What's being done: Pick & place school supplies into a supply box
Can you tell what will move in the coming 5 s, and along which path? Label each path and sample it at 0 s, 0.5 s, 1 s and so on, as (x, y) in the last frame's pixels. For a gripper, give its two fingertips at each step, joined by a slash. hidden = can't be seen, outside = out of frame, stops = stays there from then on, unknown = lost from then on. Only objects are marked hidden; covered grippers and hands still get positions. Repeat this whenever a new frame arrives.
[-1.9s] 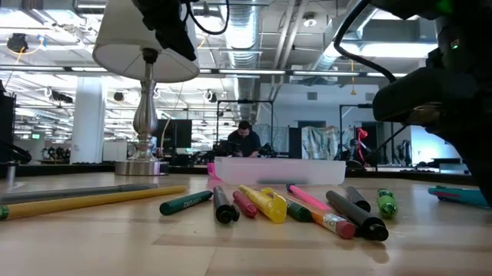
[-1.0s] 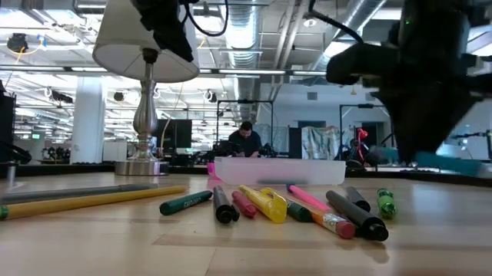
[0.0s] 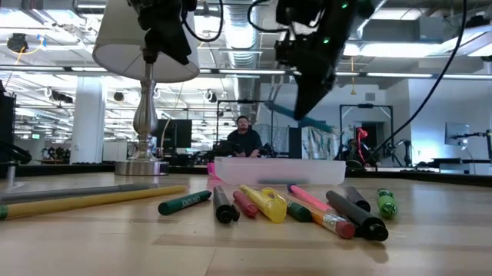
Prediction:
teal pen: (301, 118) (296, 136) (292, 150) hidden hidden hidden hidden hidden hidden hidden hidden
robot's left gripper: (188, 62)/(190, 53) (186, 60)/(191, 51) (186, 60)/(192, 52) (185, 61)/(191, 53) (185, 60)/(191, 52) (186, 59)/(192, 51) (185, 59)/(194, 48) (184, 56)/(188, 47) (187, 66)/(190, 65) (188, 67)/(192, 65) (203, 57)/(210, 48)
robot's right gripper: (294, 120)/(295, 120) (295, 152)/(294, 152) (290, 152)/(290, 152) (285, 136)/(286, 137) (279, 94)/(280, 98) (288, 39)/(289, 47) (307, 18)/(305, 29) (328, 47)/(327, 52) (312, 56)/(314, 58) (311, 56)/(313, 59) (311, 52)/(313, 55)

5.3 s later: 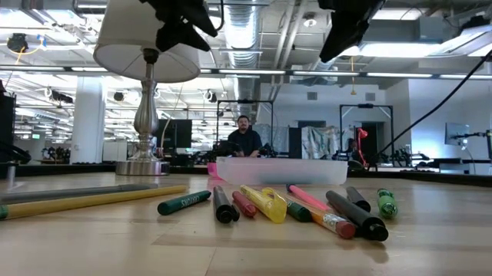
gray pen: (75, 192) (75, 192) (75, 192) (75, 192) (75, 192) (75, 192) (67, 192) (65, 191) (62, 191) (53, 189) (53, 189)
robot's left gripper: (210, 49)/(215, 36) (204, 55)/(209, 46) (179, 74)/(184, 60) (137, 118)/(142, 104) (94, 158)/(97, 151) (93, 179)/(93, 180) (98, 197)/(99, 200) (71, 211)/(80, 211) (60, 191)/(67, 192) (77, 168)/(82, 170) (40, 206)/(42, 208)
robot's right gripper: (321, 59)/(322, 62) (315, 55)/(317, 59) (316, 49)/(318, 54) (329, 41)/(328, 47) (331, 39)/(329, 46) (330, 38)/(329, 45) (329, 38)/(328, 44) (329, 38)/(328, 45) (330, 38)/(328, 45) (330, 38)/(328, 45) (334, 38)/(332, 45)

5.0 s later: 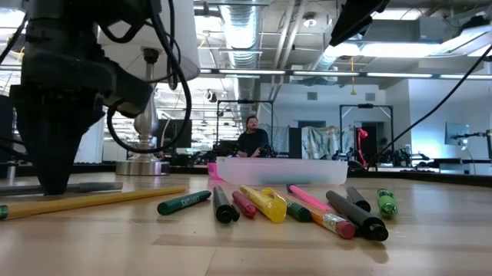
gray pen: (53, 189) (54, 189) (86, 170) (180, 127) (248, 117) (264, 125) (271, 135) (268, 136) hidden hidden hidden
robot's left gripper: (40, 206)/(42, 208) (38, 209)/(38, 209) (91, 179)/(91, 179) (201, 127)/(202, 126) (260, 110)/(260, 110) (279, 129)/(279, 129) (279, 129)/(280, 129) (271, 134)/(275, 133) (268, 136)/(276, 132) (246, 91)/(251, 87) (196, 74)/(196, 71)
robot's right gripper: (334, 38)/(332, 45) (334, 38)/(332, 45) (334, 38)/(332, 45) (337, 34)/(334, 41) (339, 27)/(336, 36) (334, 33)/(332, 40) (342, 58)/(341, 65) (338, 55)/(337, 61) (339, 55)/(338, 62) (348, 56)/(347, 63) (349, 54)/(350, 63)

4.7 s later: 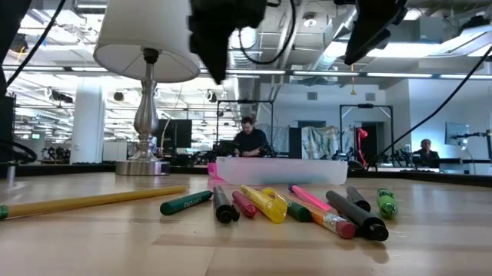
light green pen: (387, 202) (387, 202) (387, 202) (387, 202) (387, 202) (387, 202) (386, 202) (385, 203) (391, 203) (405, 202) (435, 203)
robot's left gripper: (218, 84)/(221, 79) (186, 85)/(184, 83) (164, 85)/(161, 79) (138, 118)/(134, 112) (143, 118)/(139, 113) (142, 119)/(136, 114) (140, 119)/(134, 115) (136, 122)/(129, 118) (136, 122)/(130, 119) stops
robot's right gripper: (348, 56)/(347, 63) (355, 45)/(358, 56) (376, 11)/(387, 27) (387, 76)/(406, 88) (357, 139)/(383, 150) (383, 159)/(397, 164) (386, 185)/(398, 189) (379, 192)/(392, 196) (379, 192)/(391, 196) (398, 201)/(424, 206) (427, 209)/(440, 209)

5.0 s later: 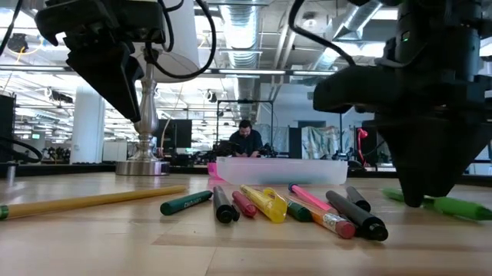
light green pen: (435, 203) (424, 199) (413, 195) (400, 192) (375, 189) (374, 189) (374, 189) (374, 189) (381, 189) (390, 188) (395, 187)
robot's left gripper: (139, 121)/(133, 118) (137, 121)/(135, 117) (136, 122)/(135, 117) (121, 131)/(124, 127) (112, 146)/(117, 142) (114, 145)/(119, 141) (117, 144)/(120, 141) (125, 147)/(131, 141) (120, 180)/(128, 171) (134, 165)/(148, 150) (134, 159)/(146, 141)
robot's right gripper: (427, 209)/(440, 209) (430, 202)/(438, 200) (406, 198)/(409, 195) (379, 195)/(378, 193) (363, 194)/(361, 192) (363, 195)/(362, 193) (367, 195)/(367, 194) (375, 200)/(374, 199) (377, 200)/(376, 198) (393, 188)/(392, 187) (392, 188)/(392, 187)

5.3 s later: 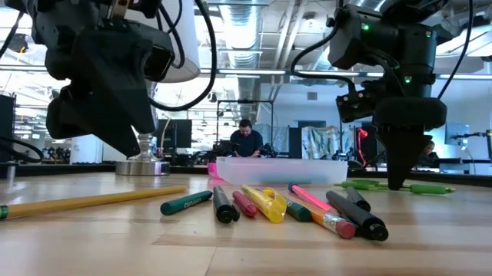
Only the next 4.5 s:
light green pen: (394, 187) (394, 187) (399, 189) (405, 191) (413, 192) (415, 192) stops
black marker: (357, 199) (357, 199) (357, 199) (368, 203) (396, 212) (403, 214) (406, 214) (392, 212) (387, 212) (387, 212)
robot's left gripper: (138, 152)/(150, 131) (132, 153)/(145, 130) (129, 153)/(142, 131) (119, 164)/(131, 145) (118, 163)/(131, 145) (119, 158)/(133, 140) (118, 156)/(132, 137) (114, 156)/(128, 137) stops
robot's right gripper: (393, 188)/(392, 188) (395, 189)/(394, 188) (404, 189)/(404, 189) (428, 191)/(428, 191) (423, 185)/(421, 184) (422, 175)/(412, 174) (426, 192)/(411, 190) (426, 207)/(417, 205) (418, 205)/(416, 205) (410, 198)/(409, 198)

